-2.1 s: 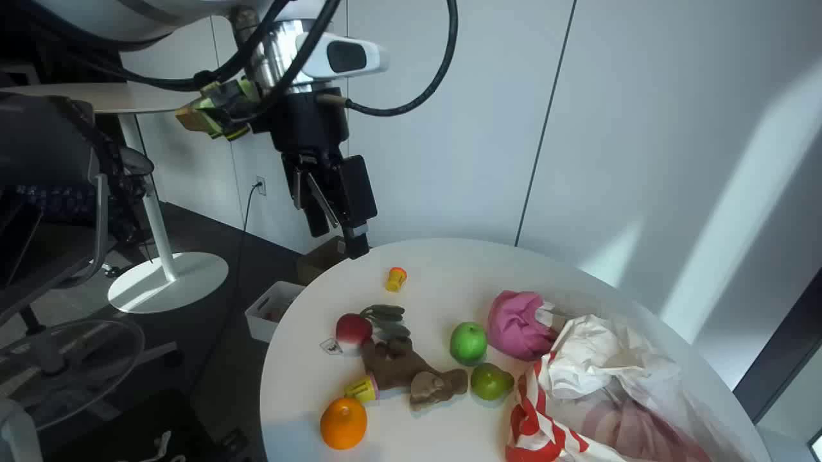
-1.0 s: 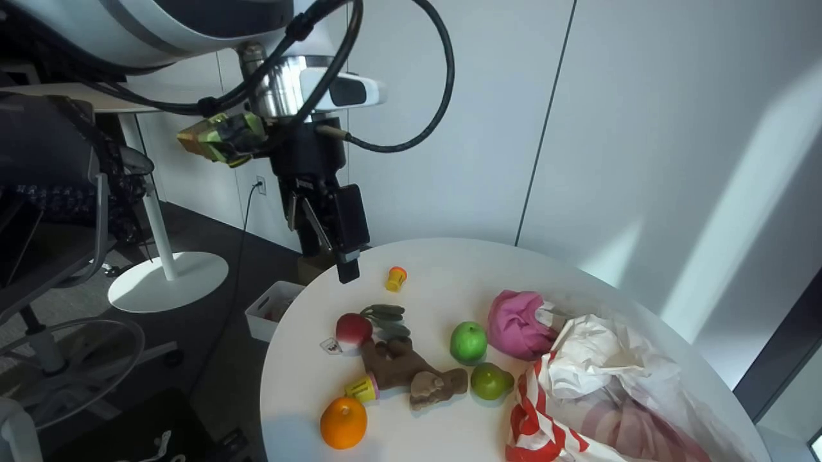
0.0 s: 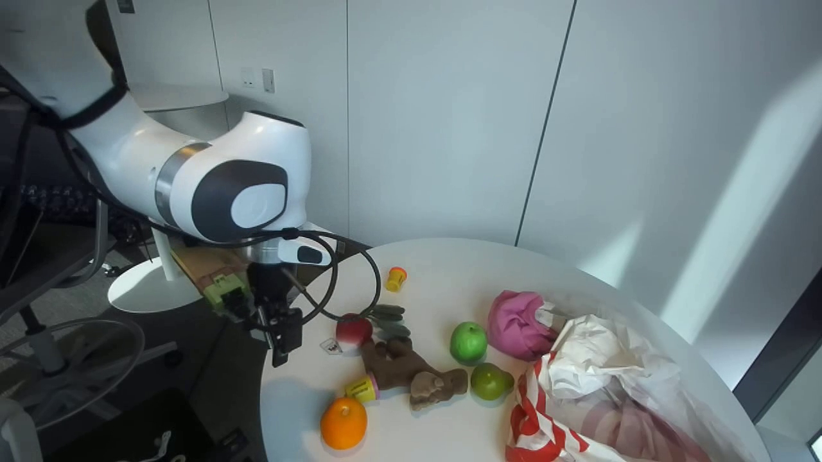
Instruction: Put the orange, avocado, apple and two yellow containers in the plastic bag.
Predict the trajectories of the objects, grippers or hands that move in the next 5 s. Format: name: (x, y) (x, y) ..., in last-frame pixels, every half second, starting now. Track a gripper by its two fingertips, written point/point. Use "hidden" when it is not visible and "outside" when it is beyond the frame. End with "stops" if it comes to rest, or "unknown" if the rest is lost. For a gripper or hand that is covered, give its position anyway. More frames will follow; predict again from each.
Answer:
orange fruit: (343, 424) (343, 424) (343, 424) (343, 424) (352, 421) (366, 418) (380, 415) (448, 347) (523, 340) (579, 389) (613, 430)
gripper: (280, 360)/(251, 330) (307, 394)/(275, 372) (331, 436)/(299, 413) (331, 440)/(300, 416) (352, 439)/(322, 415) (366, 444)/(342, 423) (389, 437)/(363, 419) (463, 355)/(439, 346) (538, 342)/(516, 336) (596, 401)/(574, 389) (599, 404)/(578, 389)

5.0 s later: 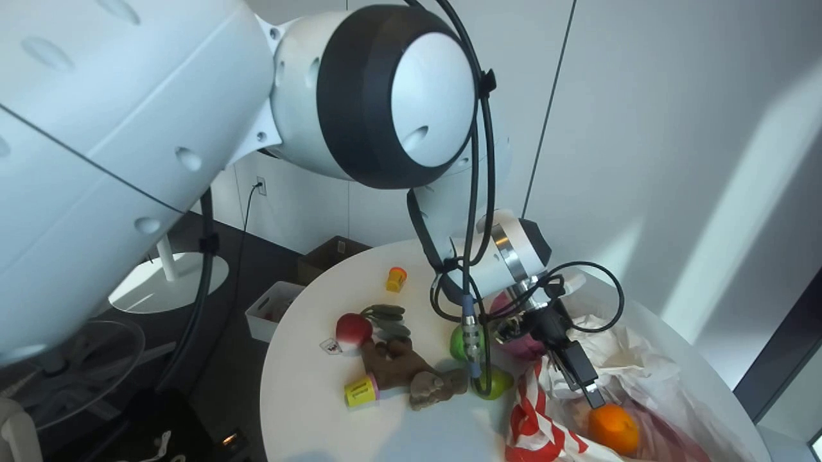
orange fruit: (613, 430) (605, 412) (600, 414) (595, 418) stops
bright green apple: (469, 343) (469, 343) (469, 343) (469, 343) (469, 343) (469, 343) (469, 341) (474, 328) (533, 334) (603, 371) (634, 419)
gripper: (599, 404)/(578, 389) (534, 358)/(513, 344) (447, 344)/(426, 328) (438, 351)/(417, 334) (448, 348)/(427, 331) (459, 350)/(440, 331) (467, 355)/(449, 334) (470, 345)/(453, 328) (535, 326)/(517, 311) (603, 392)/(588, 372) (617, 400)/(606, 374)

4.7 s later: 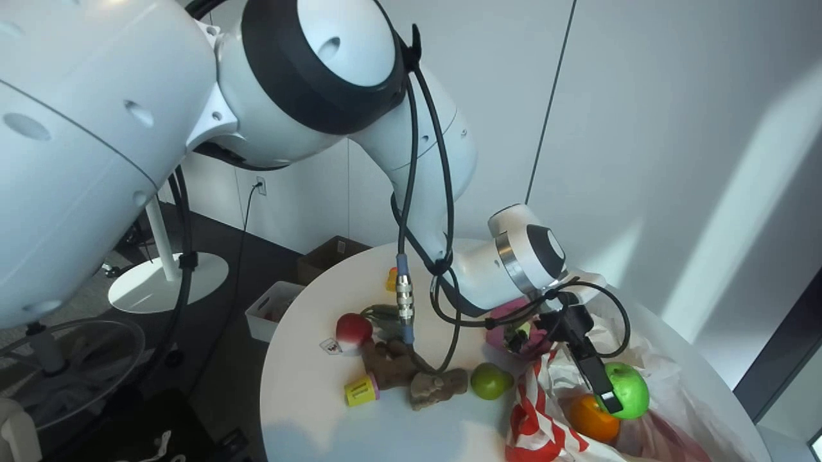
bright green apple: (622, 391) (638, 430) stops
dark green avocado: (491, 381) (491, 381) (491, 381) (491, 381) (491, 381) (490, 377) (506, 360) (548, 331) (577, 365) (602, 416) (608, 433)
gripper: (617, 408)/(604, 386) (607, 381)/(597, 357) (534, 335)/(521, 320) (493, 371)/(475, 352) (474, 393)/(457, 366) (480, 399)/(464, 367) (492, 384)/(477, 362) (539, 346)/(520, 330) (612, 372)/(593, 354) (608, 424)/(593, 404) (617, 388)/(601, 367)

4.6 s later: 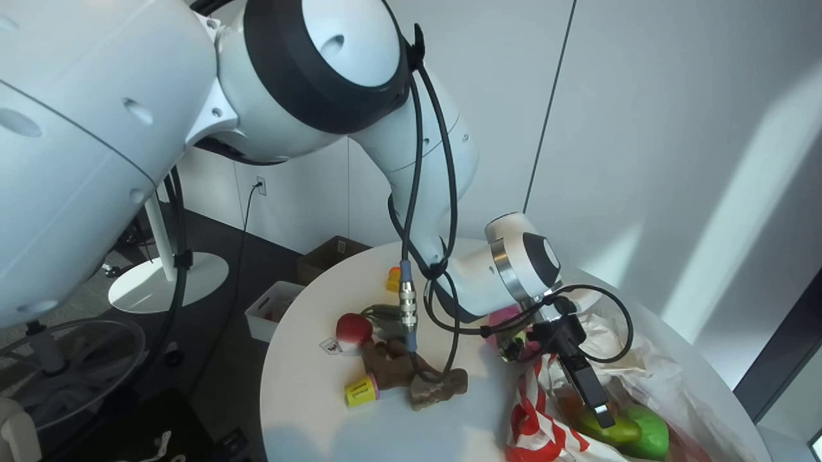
dark green avocado: (608, 426) (609, 435) (610, 443) stops
yellow container with pink lid: (362, 391) (362, 391) (362, 391) (362, 391) (362, 391) (362, 391) (364, 392) (369, 392) (383, 392) (462, 390) (540, 387)
brown plush animal: (411, 372) (411, 372) (411, 372) (411, 372) (411, 372) (411, 372) (413, 372) (418, 371) (422, 369) (425, 368) (428, 366)
gripper: (609, 423)/(592, 402) (606, 374)/(590, 355) (525, 308)/(505, 296) (465, 341)/(437, 325) (378, 385)/(351, 359) (352, 384)/(334, 355) (355, 399)/(340, 369) (360, 406)/(349, 383) (375, 401)/(368, 387) (457, 373)/(449, 360) (546, 385)/(539, 373)

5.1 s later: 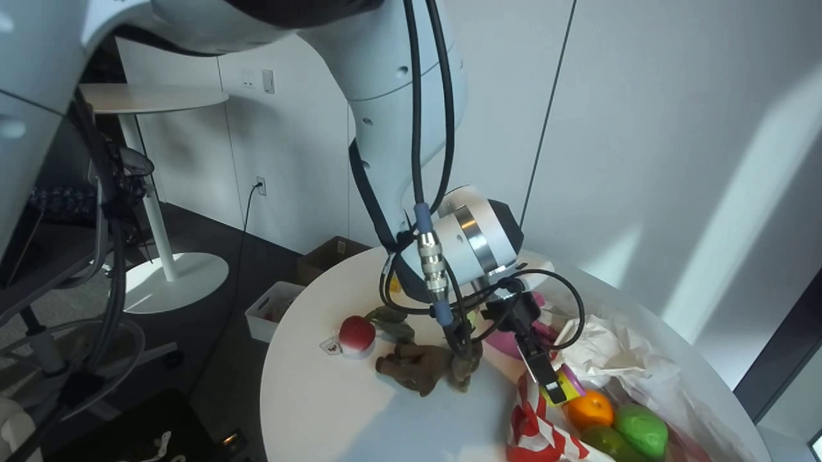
yellow container with pink lid: (561, 386) (561, 393) (560, 400) stops
gripper: (560, 398)/(554, 385) (582, 411)/(579, 397) (565, 389)/(563, 364) (504, 326)/(494, 309) (438, 297)/(422, 284) (402, 281)/(379, 270) (382, 283)/(357, 273) (382, 291)/(357, 282) (385, 288)/(359, 279) (397, 283)/(371, 277) (405, 285)/(385, 281)

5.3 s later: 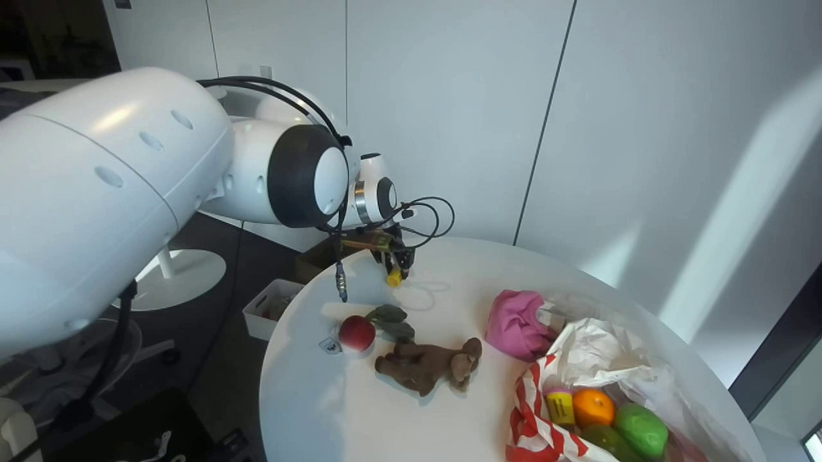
yellow container with orange lid: (396, 273) (441, 273) (516, 285) (582, 316) (612, 376) (609, 407) (602, 411) (596, 409) stops
gripper: (405, 277)/(392, 274) (447, 276)/(434, 275) (533, 269)/(519, 267) (593, 316)/(580, 312) (626, 385)/(614, 374) (616, 417)/(609, 403) (619, 420)/(611, 398) (598, 404)/(589, 376) (566, 374)/(557, 344) (557, 378)/(548, 346) (557, 371)/(547, 338)

